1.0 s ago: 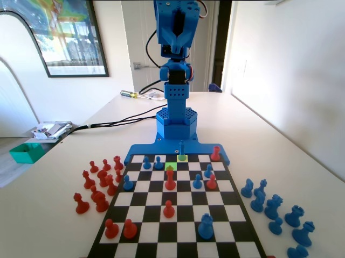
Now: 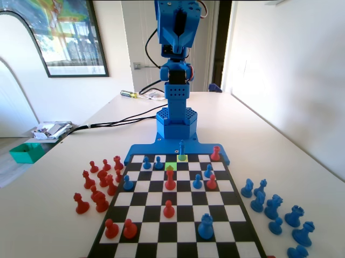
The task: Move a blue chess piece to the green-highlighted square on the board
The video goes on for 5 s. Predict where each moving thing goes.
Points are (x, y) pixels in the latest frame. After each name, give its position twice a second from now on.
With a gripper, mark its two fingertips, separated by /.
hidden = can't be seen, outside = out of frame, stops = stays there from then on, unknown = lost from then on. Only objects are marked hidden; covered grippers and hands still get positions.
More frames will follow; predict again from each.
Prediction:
gripper: (173, 66)/(177, 66) (175, 64)/(175, 64) (184, 47)/(184, 47) (175, 82)/(175, 82) (173, 114)/(174, 114) (173, 142)/(177, 137) (179, 148)/(182, 143) (183, 155)/(185, 150) (184, 159)/(186, 154) (184, 159)/(185, 157) (184, 161)/(184, 159)

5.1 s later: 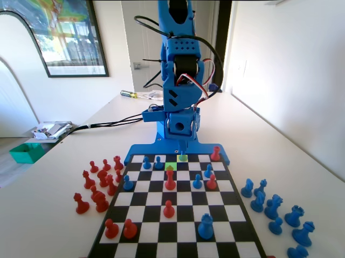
blue chess king: (183, 152) (176, 152) (172, 157) (170, 159) stops
gripper: (183, 161)/(184, 159) (177, 161)/(178, 160) (172, 167)/(173, 166) (170, 168)/(171, 167) (170, 170)/(175, 165) (167, 164)/(173, 159) (168, 124)/(168, 124) (165, 96)/(165, 96) (171, 83)/(171, 83) (172, 80)/(172, 80) (174, 71)/(174, 71)

